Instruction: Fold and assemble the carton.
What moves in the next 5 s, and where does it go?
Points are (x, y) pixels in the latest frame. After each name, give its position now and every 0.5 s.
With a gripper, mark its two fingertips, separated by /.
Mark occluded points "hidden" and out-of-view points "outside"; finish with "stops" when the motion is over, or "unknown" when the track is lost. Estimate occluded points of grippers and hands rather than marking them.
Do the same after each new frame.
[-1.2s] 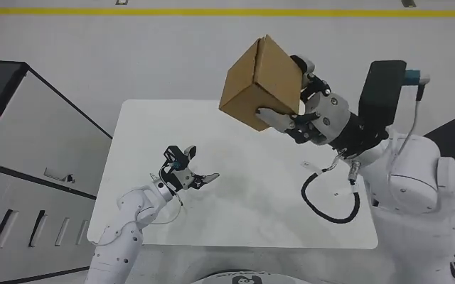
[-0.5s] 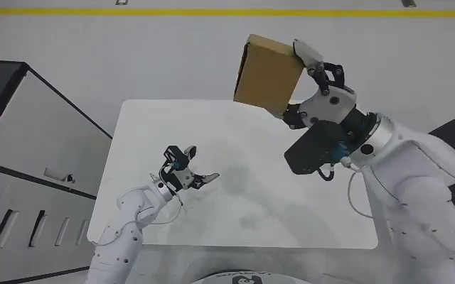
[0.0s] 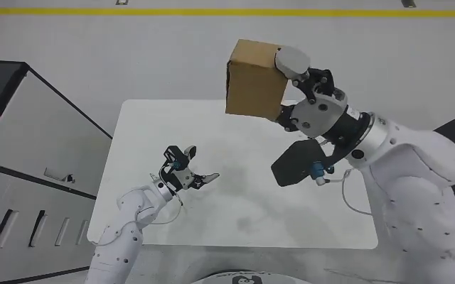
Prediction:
brown cardboard carton: (257, 80) (261, 83) (265, 87) (268, 93) (259, 108) (233, 117) (237, 105) (259, 93) (283, 87) (276, 108) (269, 125)
robot's right gripper: (251, 103)/(281, 48) (265, 88)/(264, 78) (259, 93)/(247, 104) (280, 83)/(268, 130) (276, 90)/(262, 147) (243, 118)/(227, 137) (239, 118)/(227, 122) (262, 107)/(283, 67) (275, 105)/(305, 55) (273, 133)/(284, 84) (268, 143)/(276, 100)

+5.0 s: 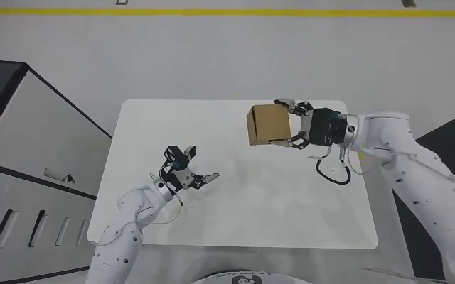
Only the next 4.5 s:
brown cardboard carton: (269, 125) (256, 158) (254, 159) (251, 163) (248, 168) stops
robot's right gripper: (268, 143)/(276, 100) (257, 171)/(261, 137) (254, 173)/(259, 140) (245, 175)/(255, 144) (247, 181)/(255, 151) (247, 182)/(253, 154) (246, 180)/(253, 152) (247, 181)/(253, 153) (250, 184)/(259, 148) (259, 189)/(270, 150)

